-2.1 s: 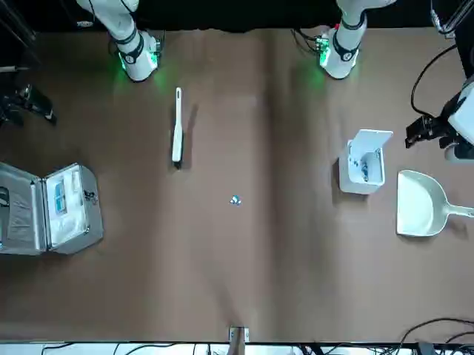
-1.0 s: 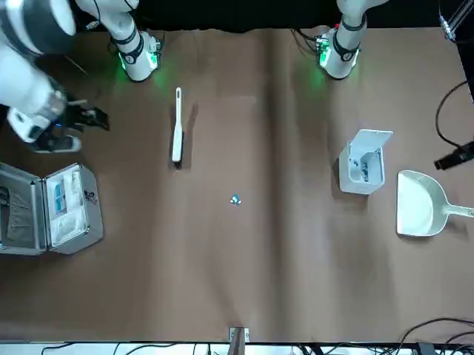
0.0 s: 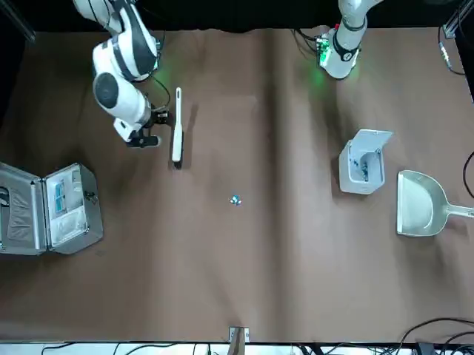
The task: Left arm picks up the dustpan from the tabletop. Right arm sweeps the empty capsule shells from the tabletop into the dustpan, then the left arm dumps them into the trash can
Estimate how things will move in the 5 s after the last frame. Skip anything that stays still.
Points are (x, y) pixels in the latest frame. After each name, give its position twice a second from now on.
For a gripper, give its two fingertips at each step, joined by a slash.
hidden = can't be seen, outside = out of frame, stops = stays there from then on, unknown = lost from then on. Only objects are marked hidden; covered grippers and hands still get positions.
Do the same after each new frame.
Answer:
pale green dustpan: (425, 205) (425, 205) (425, 205) (425, 205) (425, 205) (425, 205) (425, 205) (425, 203) (425, 201) (436, 205) (415, 200)
left gripper: (170, 125)/(170, 113) (185, 122)/(184, 113) (188, 118)/(188, 109) (187, 117)/(184, 111) (186, 117)/(180, 114) (185, 117)/(176, 117) stops
right gripper: outside outside (467, 227)/(467, 197) (464, 226)/(465, 196) (461, 224)/(463, 196) (458, 223)/(461, 196) (458, 221)/(460, 198) (459, 218)/(461, 201) (461, 215)/(463, 205) outside outside

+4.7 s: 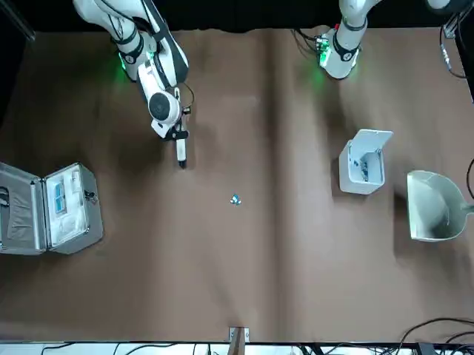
white hand brush: (180, 130) (179, 132) (178, 134) (172, 145) (174, 159) (178, 167) (178, 167) (190, 165) (204, 169) (217, 175) (225, 176)
pale green dustpan: (439, 206) (402, 196) (366, 189) (332, 194) (308, 195) (292, 198) (280, 197) (272, 197) (272, 200) stops
left gripper: (183, 117)/(176, 117) (183, 118)/(175, 118) (182, 119)/(175, 119) (177, 129)/(169, 129) (180, 144)/(172, 143) (184, 151)/(176, 150) (185, 152)/(177, 151) (199, 152)/(191, 151) (212, 156)/(205, 155) (225, 162)/(218, 160) (233, 162)/(226, 160)
right gripper: outside outside (405, 208)/(408, 198) (369, 209)/(371, 199) (342, 207)/(344, 196) (323, 206)/(324, 195) (308, 204)/(309, 194) (300, 205)/(301, 195) (298, 208)/(300, 198) stops

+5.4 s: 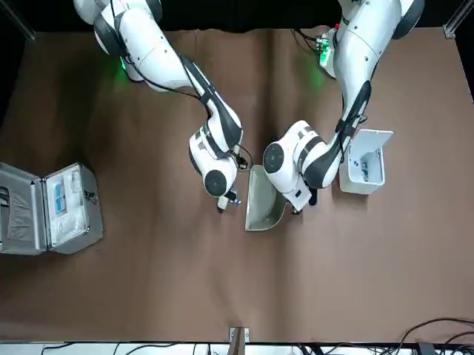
white hand brush: (230, 176) (237, 176) (244, 174) (250, 173) (250, 174) (248, 176) (249, 176) (254, 174) (260, 170) (265, 167) (264, 167)
blue and white capsule shells: (236, 200) (237, 200) (242, 201) (245, 201) hidden hidden hidden hidden hidden hidden hidden
left gripper: (239, 163)/(232, 160) (245, 163)/(237, 160) (252, 160)/(244, 158) (257, 158)/(250, 156) (258, 159)/(250, 157) (256, 162)/(249, 160) (257, 162)/(250, 160) (261, 160)/(254, 158) (266, 157)/(260, 154) (270, 154)/(264, 152) (270, 156)/(263, 153)

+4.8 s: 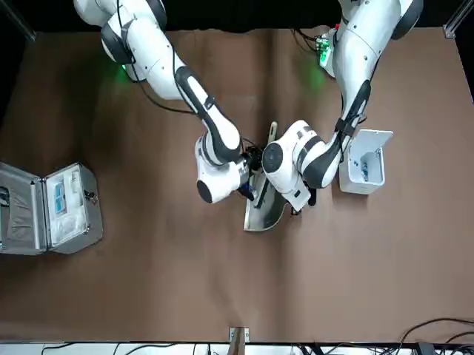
white hand brush: (265, 167) (263, 168) (262, 163) (238, 170) (207, 177) (172, 175) (165, 156) (162, 138) (157, 131) (159, 140) (160, 142)
pale green dustpan: (267, 200) (268, 201) (270, 204) (267, 207) (266, 211) (270, 214) (284, 211) (306, 210) (333, 210) (362, 201) (388, 184)
blue and white capsule shells: hidden (263, 202) (263, 204) (257, 207) (255, 212) (258, 217) (281, 213) (311, 213) (337, 216) (365, 210) (389, 197)
left gripper: (270, 155)/(264, 153) (269, 156)/(262, 153) (268, 150)/(261, 148) (246, 157)/(239, 155) (216, 161)/(208, 159) (180, 157)/(172, 155) (171, 139)/(164, 138) (167, 123)/(160, 121) (162, 116)/(156, 114) (165, 125)/(158, 124) (166, 127)/(158, 126)
right gripper: (293, 209)/(295, 200) (294, 211)/(296, 201) (298, 212)/(299, 203) (296, 214)/(297, 204) (298, 218)/(299, 208) (304, 223)/(305, 212) (318, 222)/(319, 211) (341, 223)/(342, 212) (368, 227)/(370, 215) (396, 222)/(399, 211) (421, 208)/(425, 197)

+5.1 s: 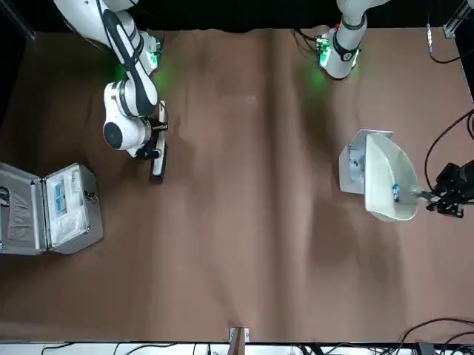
pale green dustpan: (395, 179) (397, 179) (400, 185) (401, 193) (401, 194) (401, 193) (401, 190) (400, 188) (401, 183) (400, 180) (399, 176)
blue and white capsule shells: (396, 193) (399, 193) (402, 200) (404, 206) (405, 207) (407, 205) (407, 197) (401, 183) (399, 175) (397, 169) (393, 165)
left gripper: (166, 127)/(159, 126) (166, 129)/(159, 128) (167, 128)/(160, 127) (169, 128)/(161, 127) (170, 129)/(161, 128) (171, 130)/(161, 129) (175, 130)/(159, 129) (169, 130)/(154, 130) (150, 136)/(139, 134) (129, 138)/(118, 136) (103, 136)/(94, 131)
right gripper: (428, 205)/(432, 194) (433, 207)/(437, 196) (437, 213)/(441, 202) (439, 219)/(443, 207) (442, 219)/(446, 208) (445, 217)/(448, 205) (447, 214)/(451, 201) (448, 210)/(451, 197) (450, 204)/(453, 191) (449, 198)/(452, 185) (446, 192)/(448, 179)

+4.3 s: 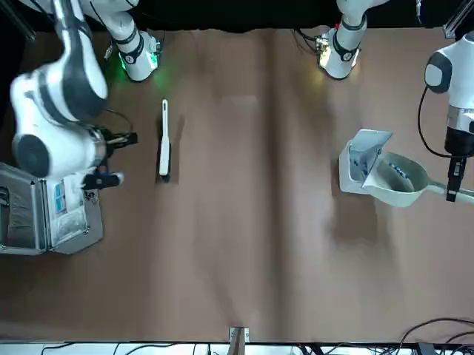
pale green dustpan: (401, 181) (399, 177) (398, 173) (397, 169) (396, 170) (395, 168) (395, 166) (400, 166) (401, 167) (407, 165) (410, 163)
blue and white capsule shells: (398, 171) (394, 166) (390, 161) (386, 158) (384, 158) (382, 157) (380, 156) (377, 159) (373, 163) (368, 166) (366, 167)
left gripper: (137, 138)/(126, 138) (112, 137)/(102, 133) (86, 135)/(78, 127) (63, 133)/(56, 121) (46, 127)/(41, 116) (35, 129)/(30, 119) (25, 135)/(21, 126) (20, 147)/(16, 138) (24, 155)/(19, 146) (29, 160)/(25, 151) (28, 158)/(24, 150)
right gripper: (450, 200)/(453, 187) (447, 194)/(450, 181) (444, 187)/(446, 174) (442, 181)/(443, 169) (443, 179)/(443, 166) (441, 175)/(442, 162) (442, 172)/(442, 159) (447, 171)/(447, 157) (452, 169)/(452, 156) (462, 166)/(461, 152) (466, 162)/(465, 149)

